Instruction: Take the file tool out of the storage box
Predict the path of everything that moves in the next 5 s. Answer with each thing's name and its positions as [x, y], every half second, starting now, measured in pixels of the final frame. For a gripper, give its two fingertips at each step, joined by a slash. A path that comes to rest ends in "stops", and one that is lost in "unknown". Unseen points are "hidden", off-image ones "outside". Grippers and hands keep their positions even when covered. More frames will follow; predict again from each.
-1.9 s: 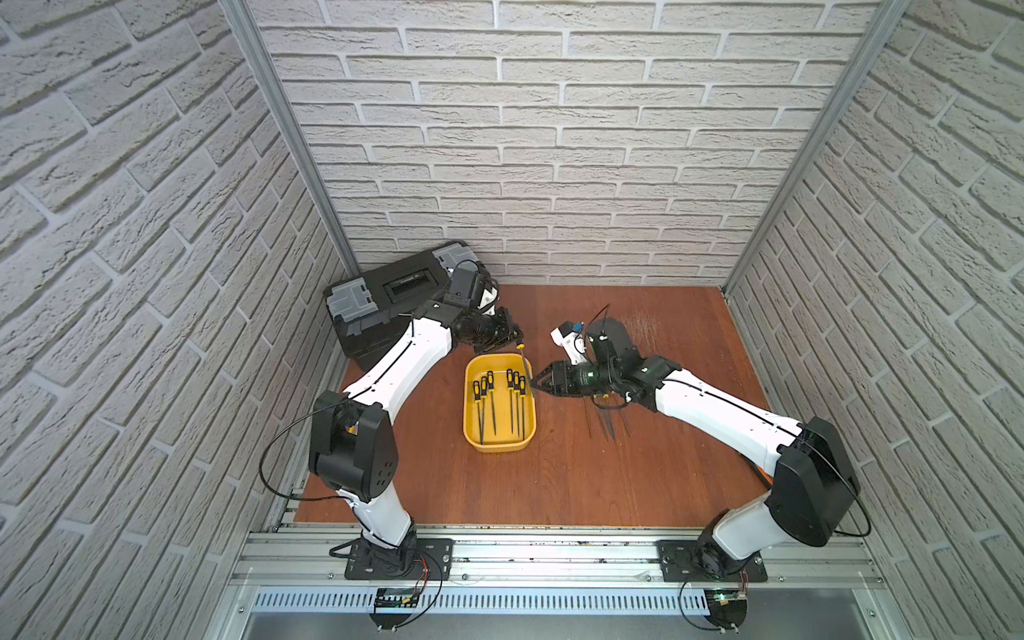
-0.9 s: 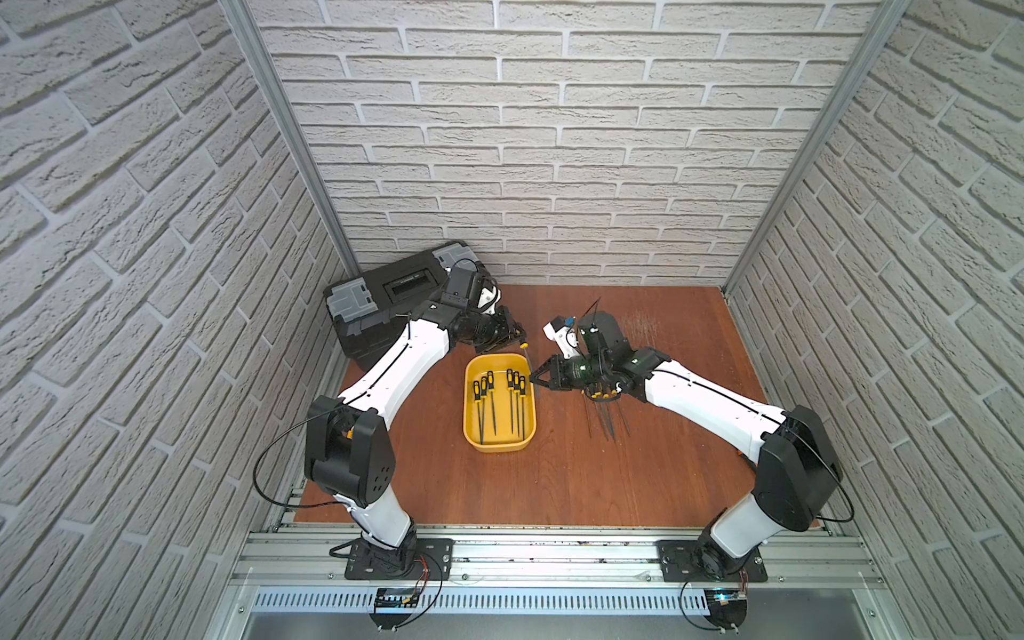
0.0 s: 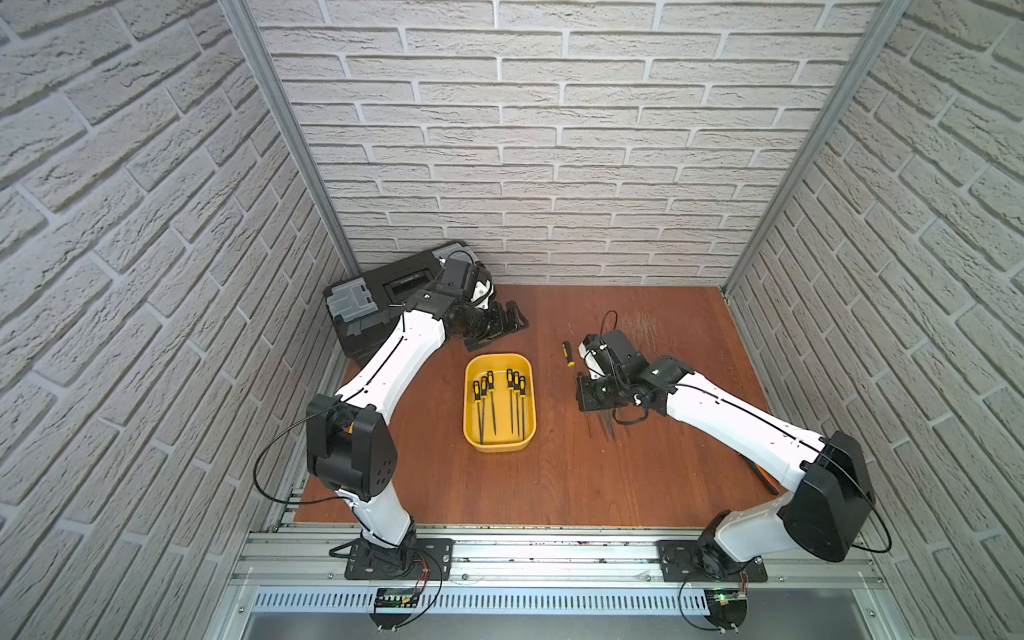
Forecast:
file with black and yellow handle: [573, 368] [585, 392] [583, 401] stops
robot's left gripper: [495, 340]/[527, 325] [489, 345]/[522, 332] [486, 352]/[520, 339] [485, 355]/[519, 342] [485, 356]/[519, 344] [485, 359]/[520, 349] [483, 372]/[518, 368] [489, 377]/[514, 375] [498, 379]/[514, 380] stops
robot's right gripper: [577, 397]/[578, 397] [587, 418]/[588, 418] [579, 422]/[581, 421] [580, 423]/[582, 422] [578, 425]/[582, 425] [578, 424]/[586, 424] [570, 411]/[600, 407] [566, 398]/[605, 392] stops

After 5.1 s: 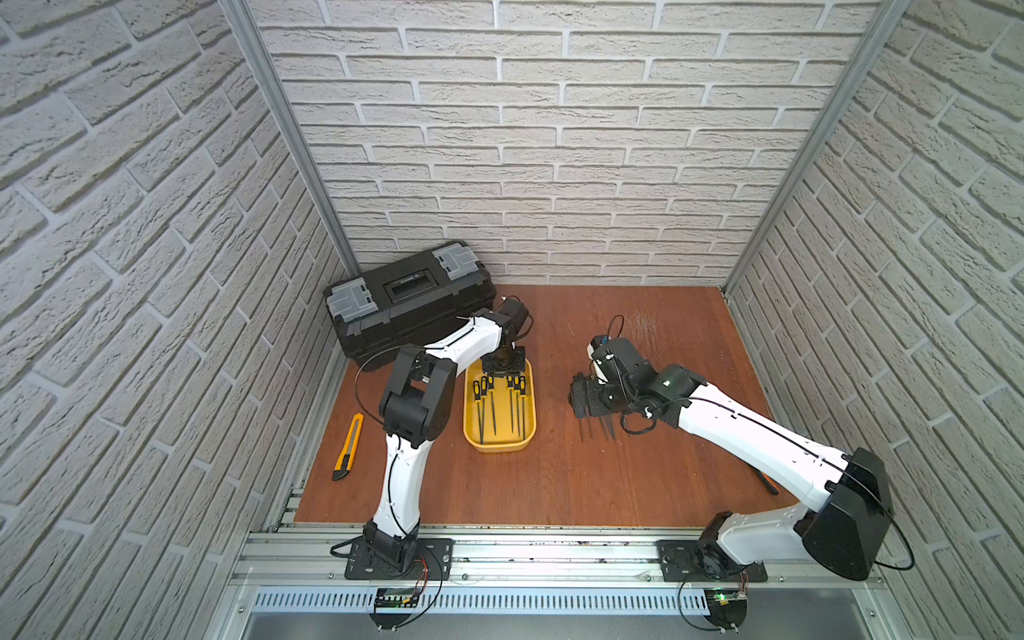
file with black and yellow handle: [510, 402] [510, 402] [507, 402] [506, 400] [510, 369] [518, 370] [521, 367] [522, 366] [522, 366] [525, 366] [561, 372]
robot's left gripper: [505, 375]/[516, 375] [504, 376]/[512, 376] [502, 380]/[510, 380] [504, 380]/[510, 380] [506, 346]/[512, 344] [514, 349]/[519, 346] [515, 345]/[521, 342] [516, 345]/[521, 342] [515, 345]/[522, 341] [503, 345]/[532, 331] [487, 346]/[521, 333]
robot's right gripper: [570, 398]/[610, 392] [571, 398]/[610, 392] [571, 401]/[610, 395] [568, 405]/[604, 400] [555, 402]/[575, 400] [534, 397]/[547, 397] [525, 391]/[535, 390] [521, 393]/[527, 393] [524, 392]/[525, 392] [527, 393]/[528, 393] [562, 401]/[564, 400]

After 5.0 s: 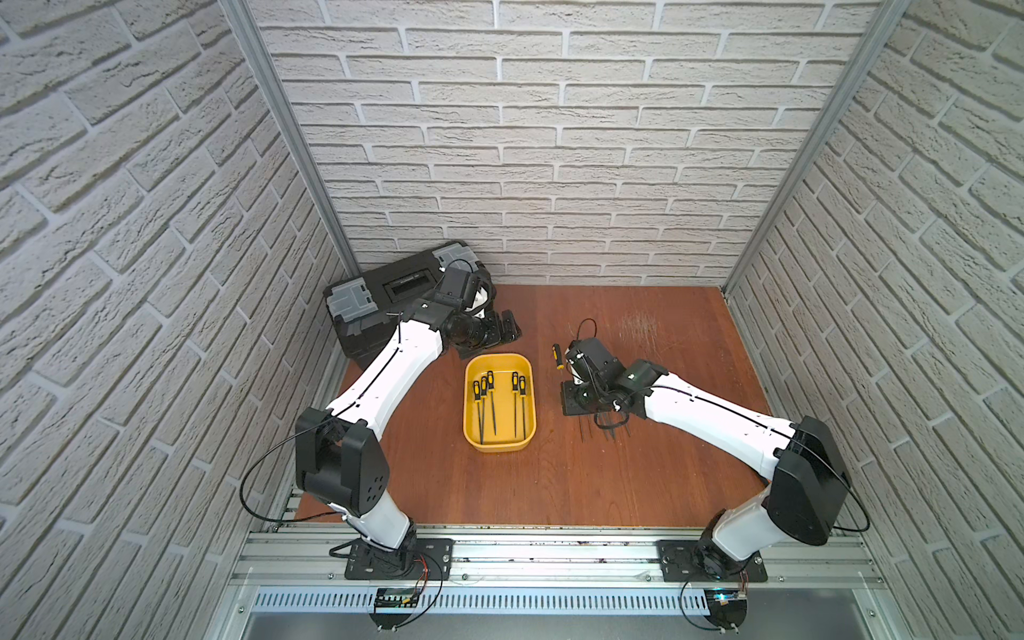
file with black and yellow handle: [563, 373] [570, 394] [570, 403] stops
robot's left gripper: [487, 347]/[521, 334] [481, 354]/[517, 343] [479, 356]/[516, 347] [481, 357]/[517, 348] [481, 358]/[518, 349] [482, 358]/[518, 350] [490, 373]/[521, 369] [501, 378]/[518, 378] [507, 380]/[520, 380] stops
robot's right gripper: [564, 402]/[566, 402] [573, 413]/[575, 413] [572, 421]/[574, 421] [570, 423]/[572, 423] [571, 426]/[574, 426] [568, 426]/[577, 426] [567, 409]/[590, 407] [562, 403]/[599, 399] [569, 404]/[605, 400] stops

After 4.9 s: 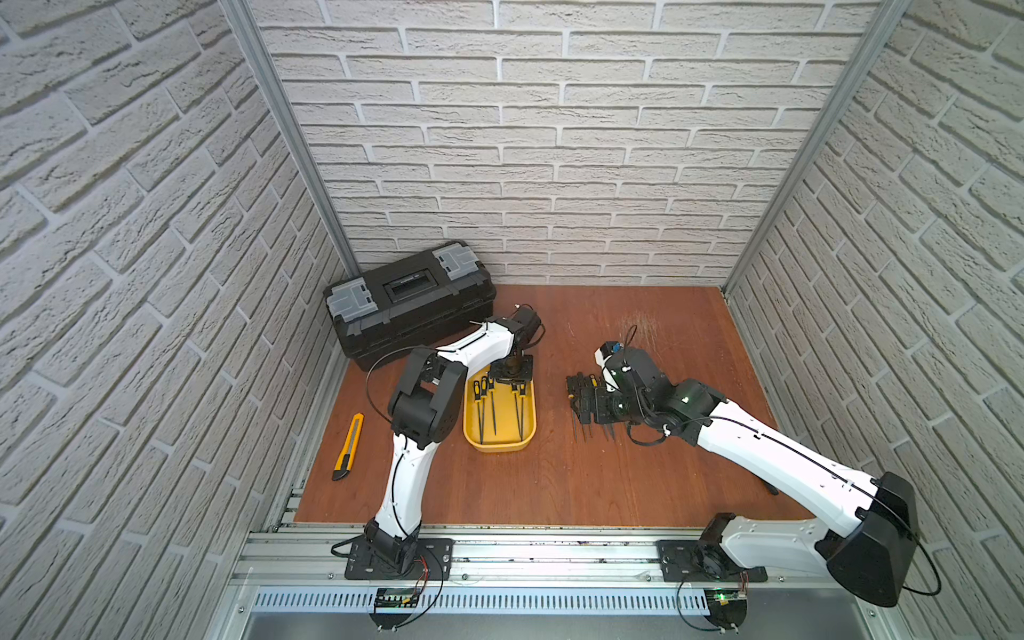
file with black and yellow handle: [515, 405] [512, 405] [507, 378] [516, 376] [520, 373] [520, 373] [525, 373] [557, 376] [602, 385] [622, 396] [626, 402]
robot's left gripper: [511, 382]/[519, 383] [511, 382]/[518, 382] [504, 352]/[510, 350] [511, 354]/[517, 352] [514, 348]/[519, 345] [514, 348]/[520, 345] [503, 352]/[529, 340] [490, 349]/[524, 336] [483, 359]/[519, 350] [490, 366]/[526, 359] [490, 375]/[526, 369]
robot's right gripper: [572, 403]/[608, 400] [571, 405]/[606, 402] [557, 408]/[580, 407] [530, 392]/[543, 392] [519, 395]/[528, 395] [521, 394]/[523, 394] [522, 397]/[524, 397] [558, 396]/[560, 396] [618, 416]/[620, 416] [635, 419]/[637, 419] [633, 419]/[635, 418]

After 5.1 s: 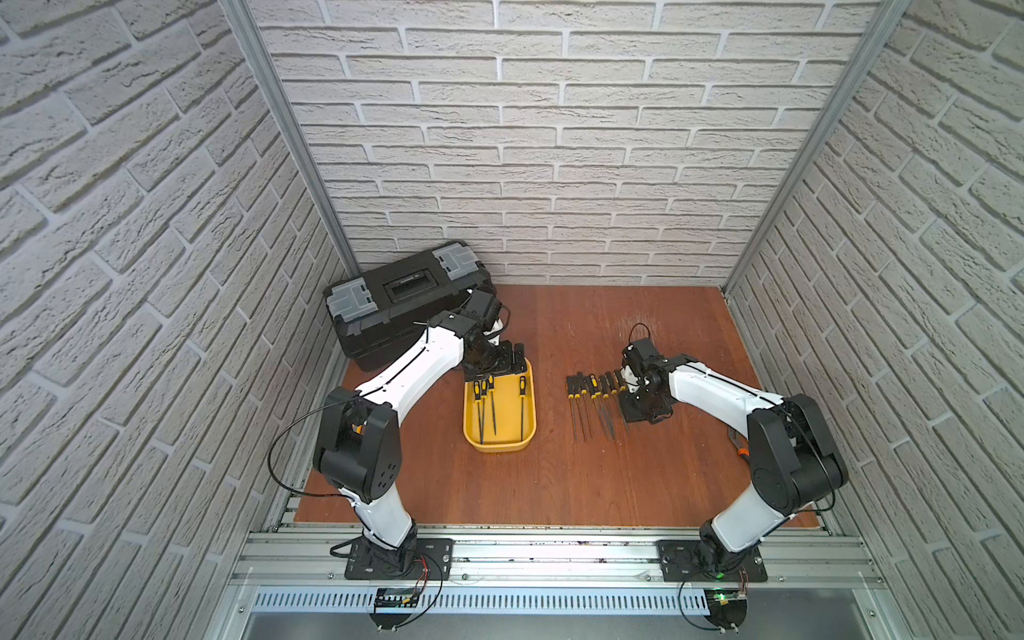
file with black and yellow handle: [522, 408] [522, 408] [522, 408] [522, 408] [522, 408] [521, 408] [521, 408] [520, 407] [518, 402] [520, 395] [526, 386]
robot's left gripper: [490, 376]/[526, 370] [491, 376]/[527, 370] [492, 376]/[528, 371] [495, 379]/[529, 375] [502, 384]/[526, 382] [513, 385]/[529, 384] [517, 389]/[529, 389] [519, 388]/[525, 388] [517, 387]/[523, 387] [517, 365]/[523, 364] [523, 355]/[529, 353]
robot's right gripper: [632, 416]/[634, 416] [631, 417]/[632, 417] [630, 420]/[635, 420] [630, 417]/[640, 417] [615, 390]/[651, 389] [601, 387]/[632, 389] [598, 384]/[626, 387] [598, 384]/[626, 387] [595, 386]/[621, 389] [577, 394]/[597, 395] [547, 395]/[561, 395]

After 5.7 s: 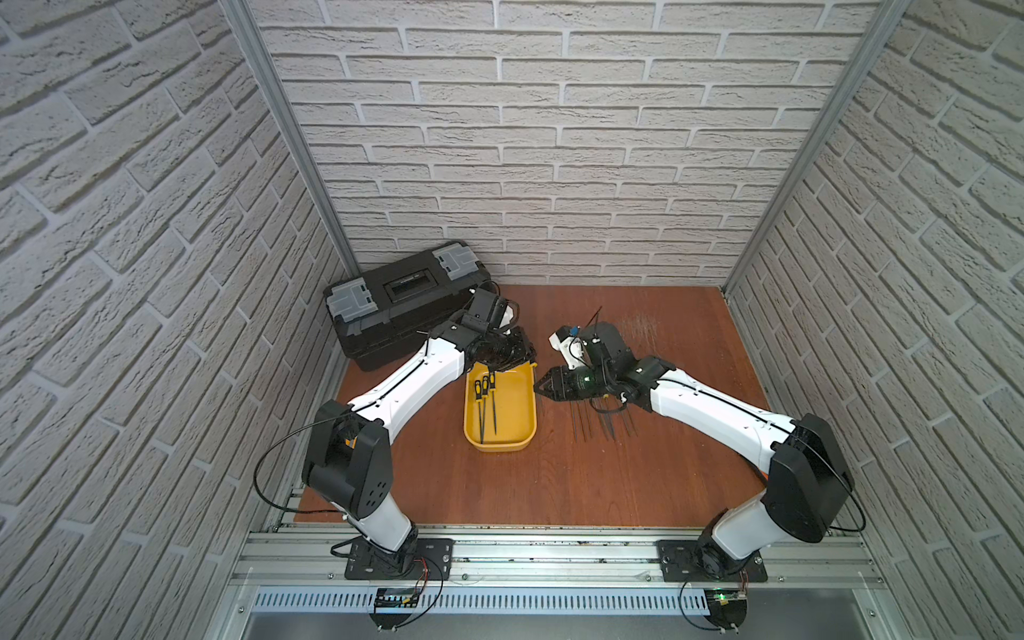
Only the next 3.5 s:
file with black and yellow handle: [534, 374] [536, 374] [536, 374] [565, 371] [615, 379] [636, 389] [637, 394] [638, 399]
robot's left gripper: [529, 356]/[535, 354] [530, 357]/[536, 354] [525, 358]/[539, 350] [500, 351]/[535, 339] [487, 369]/[524, 364] [485, 377]/[521, 373] [483, 384]/[519, 380] [484, 384]/[520, 381]
robot's right gripper: [534, 389]/[544, 389] [533, 391]/[538, 391] [535, 392]/[537, 391] [557, 390]/[559, 390] [623, 397]/[625, 397] [645, 405]/[647, 405] [640, 411]/[642, 411] [639, 415]/[641, 415]

